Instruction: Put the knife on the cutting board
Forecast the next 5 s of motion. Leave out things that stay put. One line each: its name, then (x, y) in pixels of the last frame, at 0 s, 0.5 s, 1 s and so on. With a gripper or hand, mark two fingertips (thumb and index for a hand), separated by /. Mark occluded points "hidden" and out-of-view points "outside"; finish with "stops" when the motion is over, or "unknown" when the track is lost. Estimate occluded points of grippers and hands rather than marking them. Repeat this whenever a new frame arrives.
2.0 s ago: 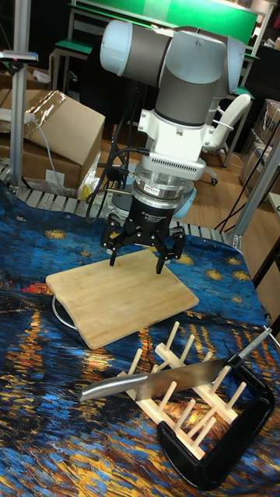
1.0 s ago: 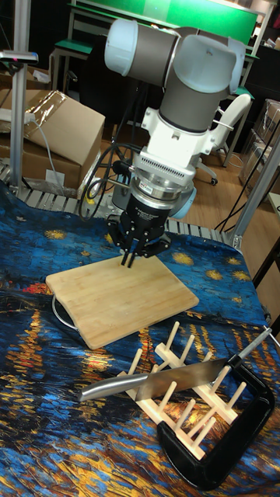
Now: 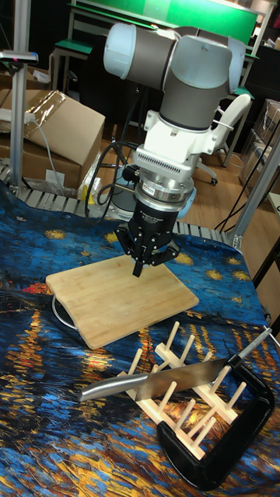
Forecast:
black two-finger gripper: (134, 275)/(138, 276) (135, 276)/(139, 278) (136, 277)/(139, 279) (138, 279)/(141, 280) (141, 279)/(145, 281) (146, 282)/(150, 284) (156, 301)/(166, 305) (168, 323)/(184, 329) (164, 326)/(192, 336) (168, 341)/(195, 351) (172, 356)/(198, 366)

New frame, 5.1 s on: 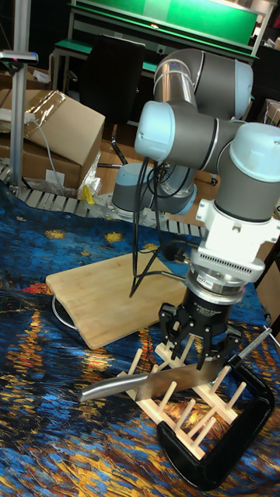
steel cleaver knife: (157, 381) (157, 381) (157, 381) (157, 381) (157, 381) (157, 381) (157, 382) (156, 383) (153, 388) (150, 393) (155, 385)
wooden peg rack: (181, 391) (181, 391) (181, 391) (181, 391) (181, 391) (181, 391) (181, 391) (181, 391) (177, 386) (171, 380) (171, 380)
black C-clamp: (222, 420) (222, 420) (222, 420) (222, 420) (222, 420) (222, 420) (222, 420) (222, 420) (218, 411) (213, 400) (213, 400)
black two-finger gripper: (173, 359)/(199, 369) (171, 360)/(196, 371) (168, 364)/(192, 375) (166, 369)/(187, 379) (164, 369)/(183, 380) (165, 371)/(180, 379) (166, 373)/(178, 380) (168, 376)/(176, 381) (168, 376)/(174, 379) (167, 375)/(171, 377) (174, 363)/(178, 365)

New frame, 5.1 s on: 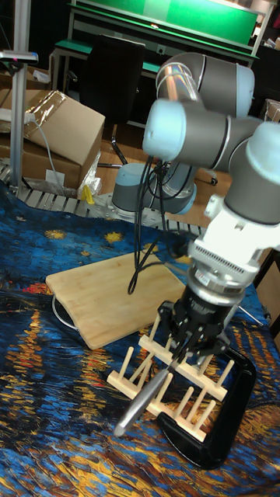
steel cleaver knife: (156, 383) (163, 365) (171, 348) (173, 337) (171, 331) (162, 318) (149, 301) (135, 284) (128, 271) (123, 260) (122, 258)
wooden peg rack: (171, 380) (171, 380) (171, 380) (171, 380) (171, 380) (171, 380) (171, 380) (171, 380) (175, 380) (182, 381) (182, 386)
black C-clamp: (213, 400) (213, 400) (213, 400) (213, 400) (213, 400) (213, 400) (213, 400) (213, 400) (217, 405) (222, 411) (223, 419)
black two-finger gripper: (175, 360)/(179, 362) (177, 340)/(181, 342) (179, 320)/(184, 321) (176, 308)/(181, 310) (170, 303)/(175, 304) (159, 291)/(164, 292) (144, 274)/(150, 276) (130, 257)/(135, 259) (124, 245)/(129, 247) (121, 235)/(125, 235) (122, 236)/(126, 237)
human hand: outside outside outside outside outside outside outside (267, 340)/(252, 328) (266, 342)/(253, 333) (264, 345)/(255, 338) (269, 348)/(259, 346)

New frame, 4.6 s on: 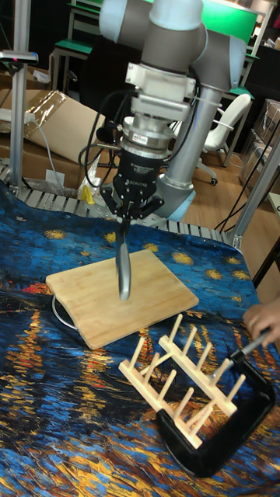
steel cleaver knife: (123, 260) (123, 260) (124, 273) (124, 280) (124, 278) (122, 286) (121, 295) (120, 298) (119, 301) (120, 301) (123, 300)
black C-clamp: (222, 411) (223, 419) stops
black two-finger gripper: (121, 235)/(125, 235) (122, 238)/(127, 239) (123, 251)/(127, 252) (123, 257)/(128, 258) (123, 253)/(128, 254) (122, 261)/(126, 262) (121, 271)/(125, 272) (120, 275)/(124, 275) (119, 278)/(123, 279) (119, 280)/(125, 281) (119, 282)/(130, 283)
human hand: (264, 345)/(255, 338) (269, 347)/(260, 346) (270, 339)/(260, 343) (270, 334)/(261, 342) stops

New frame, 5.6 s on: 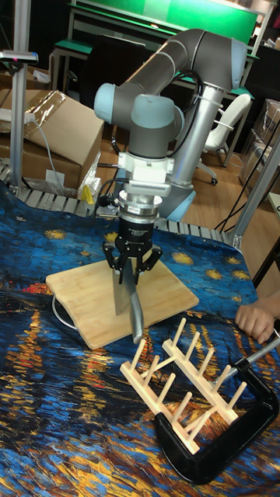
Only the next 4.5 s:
steel cleaver knife: (127, 299) (131, 300) (133, 302) (134, 304) stops
black two-finger gripper: (120, 284)/(136, 284) (125, 287)/(144, 288) (128, 292)/(147, 293) (131, 297)/(150, 299) (127, 293)/(145, 296) (118, 273)/(135, 275) (111, 252)/(128, 254) (111, 231)/(132, 235) (119, 220)/(138, 224) (131, 215)/(146, 219)

